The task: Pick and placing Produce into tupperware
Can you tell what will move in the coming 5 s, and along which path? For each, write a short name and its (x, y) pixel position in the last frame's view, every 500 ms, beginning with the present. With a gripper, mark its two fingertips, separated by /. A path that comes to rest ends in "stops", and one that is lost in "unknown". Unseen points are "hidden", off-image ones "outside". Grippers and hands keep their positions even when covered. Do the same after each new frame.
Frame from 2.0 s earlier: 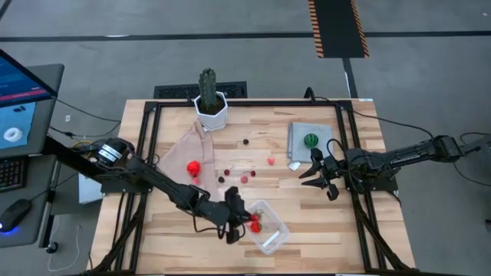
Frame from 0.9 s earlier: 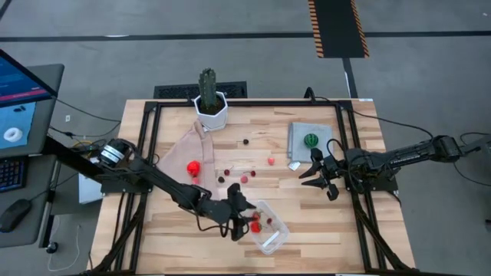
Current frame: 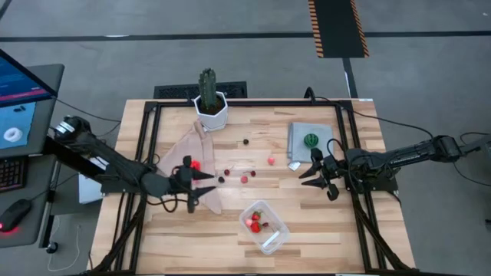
pink strawberry: (271, 161) (271, 161) (271, 161) (271, 161) (271, 161) (271, 161) (271, 161) (271, 160) (267, 161) (261, 174) (260, 201)
robot's left gripper: (214, 177)/(215, 187) (203, 180)/(201, 190) (199, 173)/(197, 183) (202, 162)/(201, 172) (202, 162)/(201, 171) (202, 162)/(202, 172) (202, 163)/(202, 172) (202, 163)/(202, 172) (203, 164)/(202, 173) (203, 162)/(203, 171) (202, 159)/(203, 168)
robot's right gripper: (302, 183)/(299, 177) (294, 166)/(294, 160) (283, 145)/(285, 140) (274, 149)/(275, 145) (270, 162)/(272, 154) (271, 161)/(273, 150) (270, 164)/(273, 153) (270, 162)/(272, 156) (265, 160)/(266, 156) (260, 177)/(260, 172) (259, 209)/(259, 204)

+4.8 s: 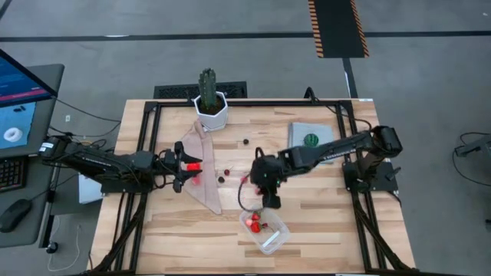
pink strawberry: (259, 191) (260, 217) (261, 220) (265, 221) (270, 222) stops
robot's right gripper: (259, 196)/(258, 191) (261, 219)/(260, 213) (258, 215)/(257, 203) (247, 190)/(248, 180) (244, 169)/(246, 160) (254, 162)/(255, 155) (253, 170)/(255, 162) (252, 173)/(253, 165) (252, 174)/(253, 166) (253, 177)/(254, 170) (252, 175)/(253, 172)

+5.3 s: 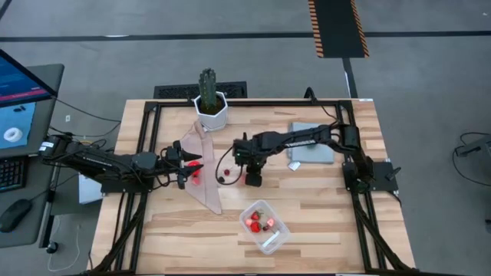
robot's right gripper: (250, 172)/(250, 169) (251, 185)/(251, 181) (256, 210)/(256, 206) (259, 220)/(260, 210) (253, 196)/(254, 184) (244, 170)/(245, 159) (240, 172)/(241, 164) (238, 178)/(240, 169) (243, 182)/(244, 173) (244, 181)/(245, 176) (245, 178)/(245, 174)

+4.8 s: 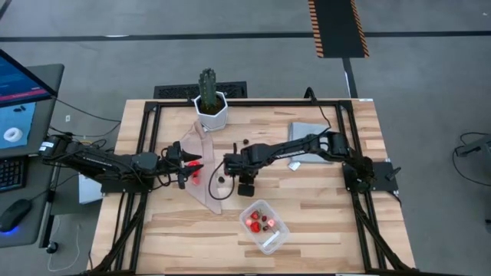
robot's right gripper: (244, 180)/(244, 177) (244, 180)/(245, 176) (246, 201)/(247, 197) (252, 219)/(252, 214) (251, 222)/(254, 211) (242, 223)/(245, 208) (243, 207)/(243, 189) (275, 197)/(272, 179) (291, 183)/(289, 168) stops

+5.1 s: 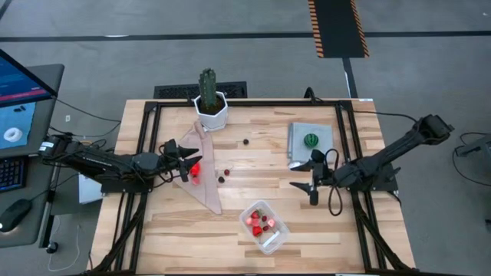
robot's left gripper: (199, 150)/(202, 156) (198, 146)/(201, 152) (198, 147)/(201, 152) (199, 147)/(202, 153) (210, 150)/(213, 158) (222, 155)/(225, 162) (223, 159)/(227, 167) (224, 155)/(229, 161) (233, 157)/(237, 164) (229, 159)/(233, 166) (228, 161)/(232, 168)
robot's right gripper: (290, 183)/(291, 169) (293, 191)/(290, 176) (308, 169)/(306, 154) (313, 168)/(311, 154) stops

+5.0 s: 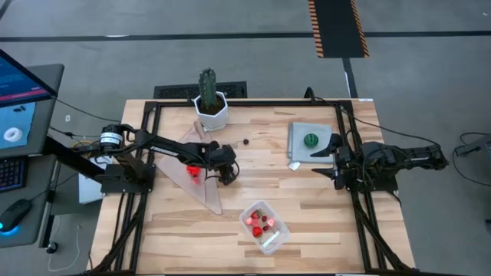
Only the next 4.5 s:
robot's left gripper: (228, 161)/(232, 168) (228, 163)/(231, 170) (228, 164)/(231, 170) (224, 164)/(227, 171) (223, 164)/(225, 168) (231, 167)/(231, 167) (254, 188)/(254, 188) (254, 219)/(254, 219) (262, 212)/(262, 212) (264, 201)/(264, 207)

